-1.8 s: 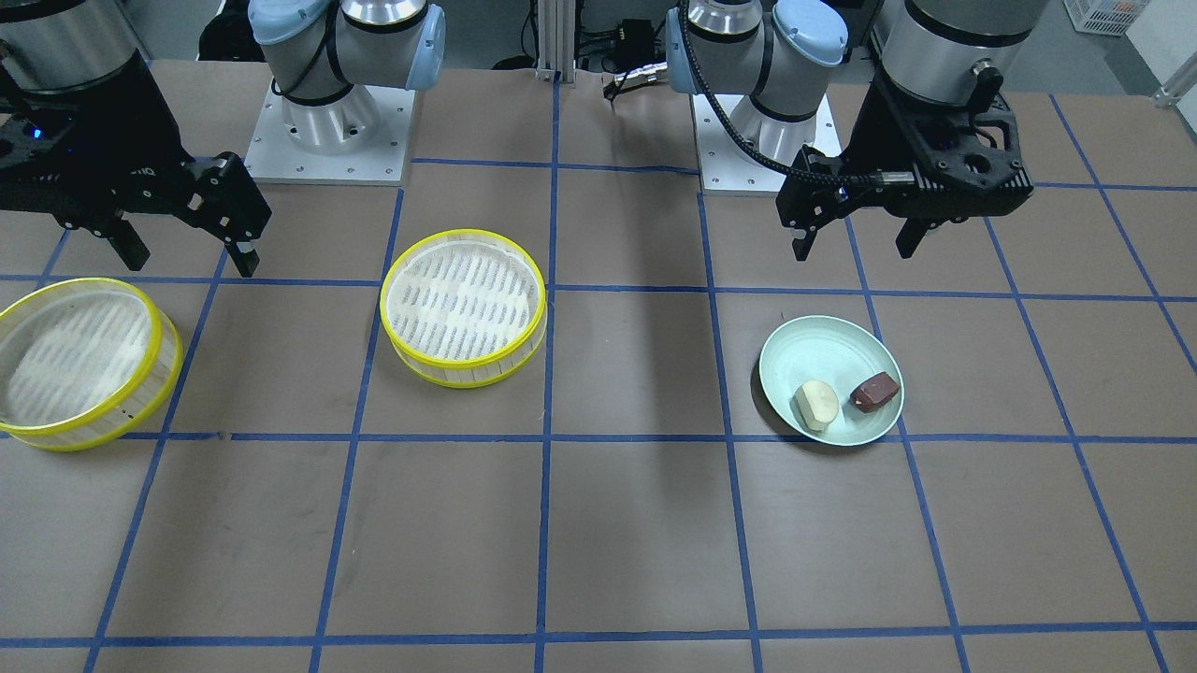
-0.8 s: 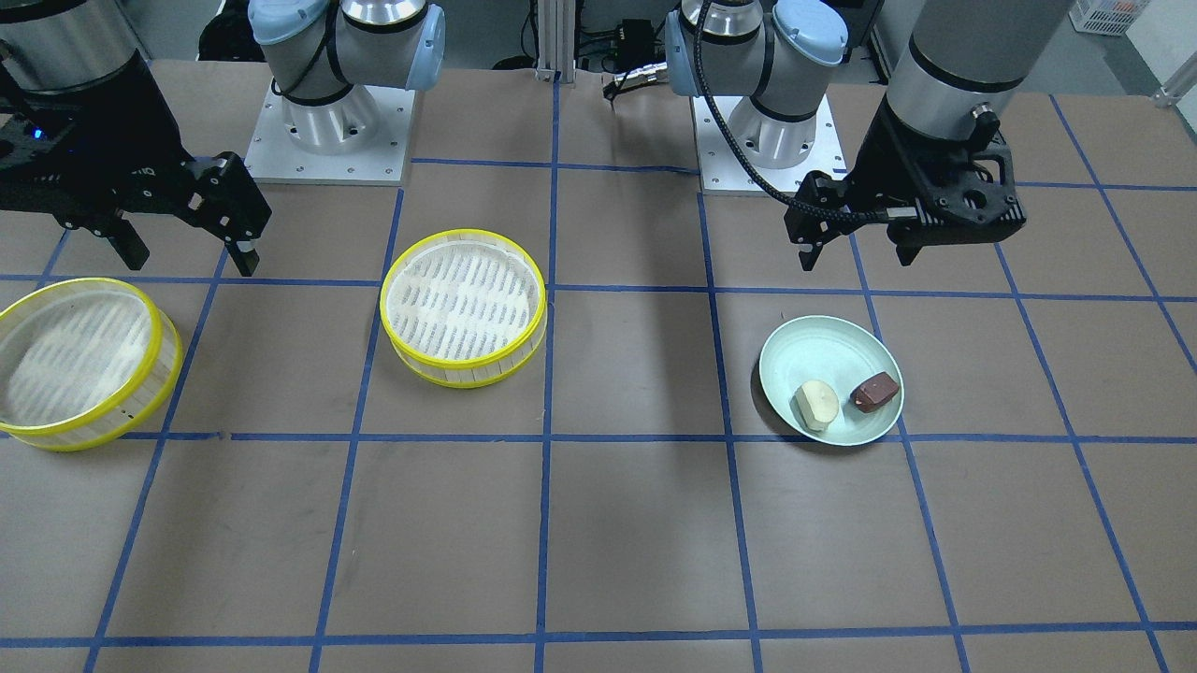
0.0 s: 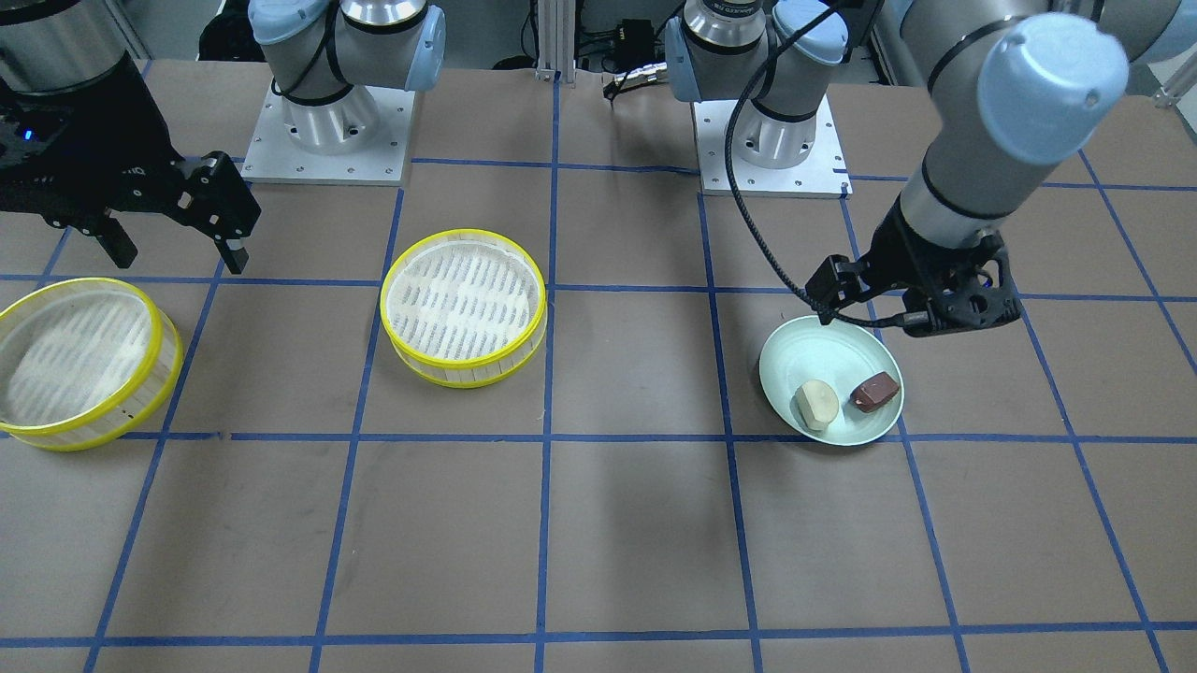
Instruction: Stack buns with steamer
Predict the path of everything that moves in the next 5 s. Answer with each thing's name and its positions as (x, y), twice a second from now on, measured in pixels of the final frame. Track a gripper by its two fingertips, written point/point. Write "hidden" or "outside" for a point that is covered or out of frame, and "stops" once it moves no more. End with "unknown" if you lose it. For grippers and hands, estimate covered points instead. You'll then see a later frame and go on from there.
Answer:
white bun: (817, 404) (817, 404) (817, 404) (817, 404) (818, 407) (820, 412) (796, 412) (648, 373) (527, 327) hidden (492, 314)
yellow-rimmed steamer tray: (80, 363) (80, 363) (80, 363) (80, 363) (78, 361) (75, 359) (72, 355) (65, 345) (49, 318) (101, 290) (180, 279)
robot's left gripper: (903, 306)/(825, 317) (860, 372)/(791, 381) (838, 393)/(787, 398) (839, 395)/(788, 401) (832, 399)/(786, 404) (816, 403)/(808, 404) (801, 405)/(793, 406) (646, 369)/(640, 369) (528, 324)/(522, 323) (505, 299)/(500, 299) (533, 301)/(496, 301)
robot's right gripper: (238, 267)/(135, 261) (236, 267)/(133, 261) (118, 257)/(10, 255) outside outside outside outside outside outside outside (73, 267)/(65, 267)

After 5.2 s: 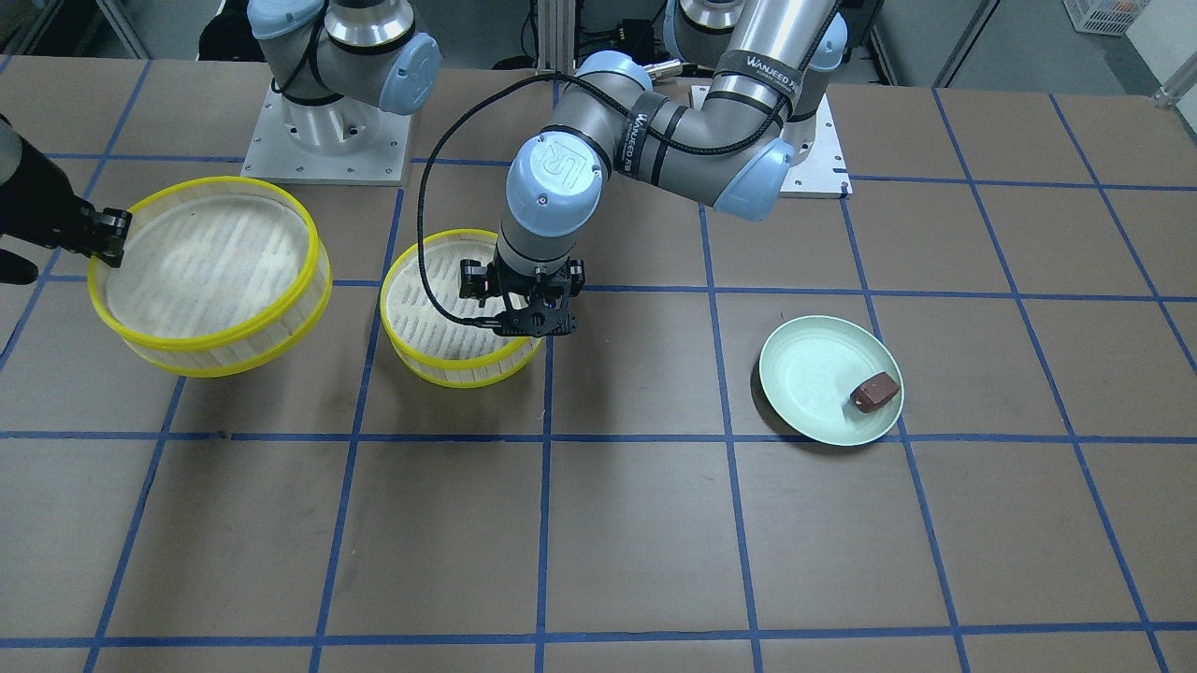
yellow-rimmed steamer tray: (211, 275) (237, 275) (262, 275) (302, 277) (406, 288) (458, 285) (456, 267) (457, 268) (459, 272) stops
robot's left gripper: (542, 300)/(484, 301) (540, 294)/(474, 295) (533, 284)/(465, 286) (669, 330)/(593, 336) (904, 379)/(821, 376) (950, 410)/(874, 396) (916, 425)/(848, 406) (904, 427)/(840, 407) (903, 413)/(841, 393) (903, 404)/(842, 386) (887, 396)/(844, 384)
robot's right gripper: (116, 259)/(109, 259) (155, 250)/(148, 249) (159, 249)/(152, 248) (219, 253)/(212, 252) (345, 270)/(339, 269) (383, 277)/(377, 277) (372, 266)/(366, 267) (368, 276)/(361, 277) (371, 285)/(365, 286) stops

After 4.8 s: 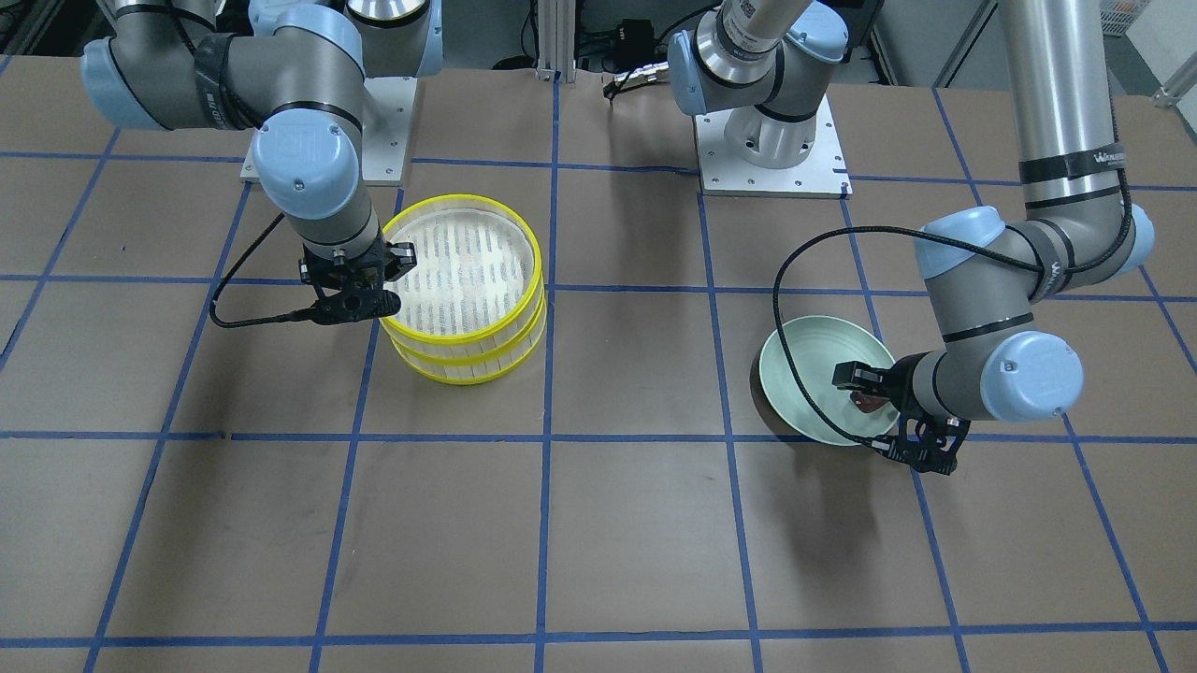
brown bun: (870, 396) (870, 397) (882, 399) (850, 393) (770, 379) (689, 365) (592, 319) (494, 270) (502, 280) (476, 289) (462, 293)
robot's left gripper: (897, 398)/(840, 382) (872, 393)/(857, 388) (880, 395)/(873, 394) (897, 396)/(893, 395) (845, 395)/(840, 394) (700, 358)/(695, 358) (570, 308)/(566, 307) (497, 257)/(492, 256) (518, 261)/(498, 257) (580, 275)/(509, 265) (730, 305)/(643, 300)
robot's right gripper: (376, 287)/(370, 288) (376, 287)/(370, 288) (381, 286)/(365, 288) (398, 281)/(326, 290) (328, 233)/(228, 234) (248, 217)/(140, 201) (240, 220)/(134, 200) stops

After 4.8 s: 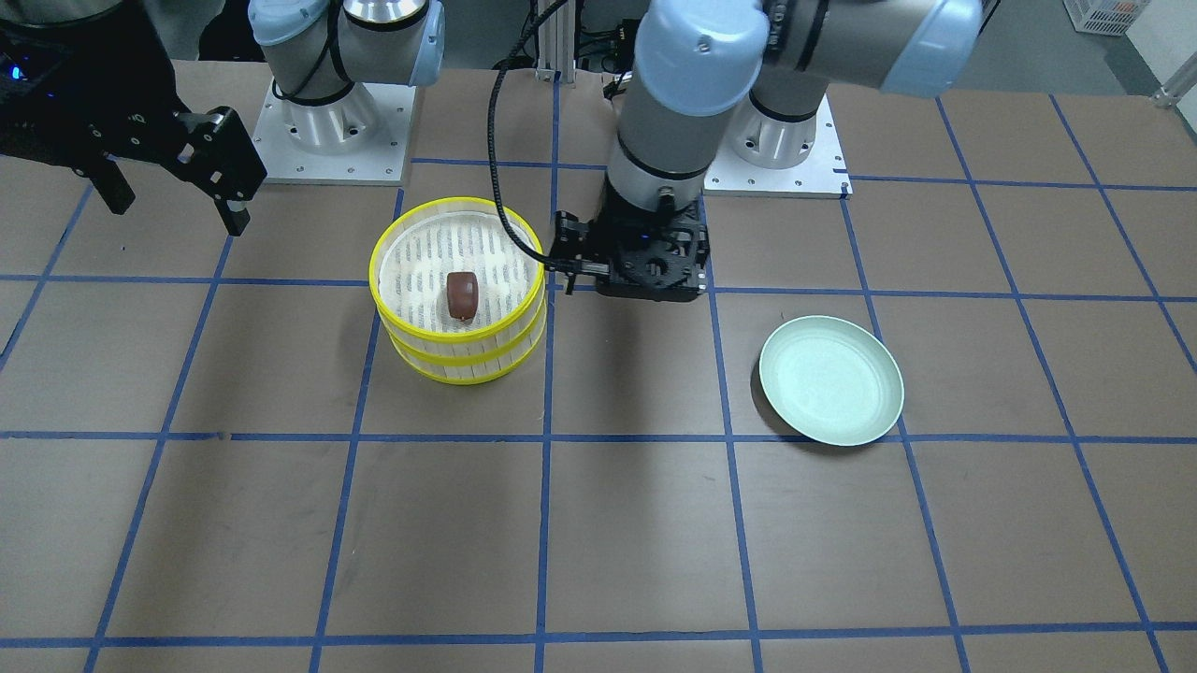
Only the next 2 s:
robot's left gripper: (648, 293)/(568, 286) (829, 309)/(737, 308) (942, 274)/(845, 279) (937, 269)/(842, 274) (927, 272)/(835, 279)

